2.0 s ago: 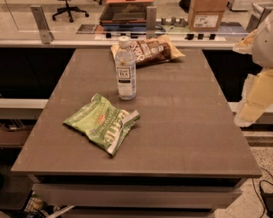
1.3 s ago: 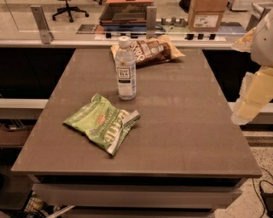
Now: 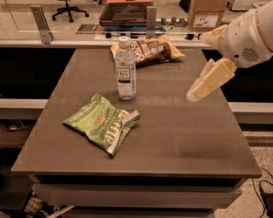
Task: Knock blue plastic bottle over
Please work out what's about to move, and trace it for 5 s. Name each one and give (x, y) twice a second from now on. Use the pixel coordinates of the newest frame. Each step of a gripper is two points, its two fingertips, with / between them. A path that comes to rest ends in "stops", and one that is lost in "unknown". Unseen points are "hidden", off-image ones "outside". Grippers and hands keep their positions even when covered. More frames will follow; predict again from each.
robot gripper with yellow fingers: (192, 97)/(202, 38) (171, 93)/(184, 37) (155, 90)/(168, 38) (140, 88)/(153, 40) (126, 86)/(138, 42) (121, 91)/(132, 49) (119, 93)/(130, 52) (126, 94)/(135, 56) (131, 92)/(140, 59) (128, 85)/(133, 65) (126, 82)/(130, 67)

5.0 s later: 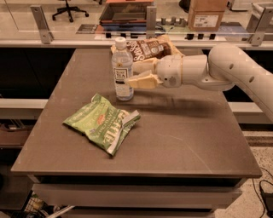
clear blue plastic tea bottle: (123, 71) (122, 71) (126, 69) (133, 65) (138, 60) (142, 57) (144, 59) (142, 71) (138, 82) (135, 85) (134, 86)
robot gripper with yellow fingers: (126, 82)/(130, 67) (125, 82)/(129, 67) (130, 80)/(133, 65) (136, 76)/(139, 62) (142, 71)/(144, 57) (145, 67)/(146, 54) (147, 65)/(147, 53) (144, 73)/(144, 61) (138, 83)/(139, 71) (134, 85)/(136, 74) (133, 85)/(135, 75)

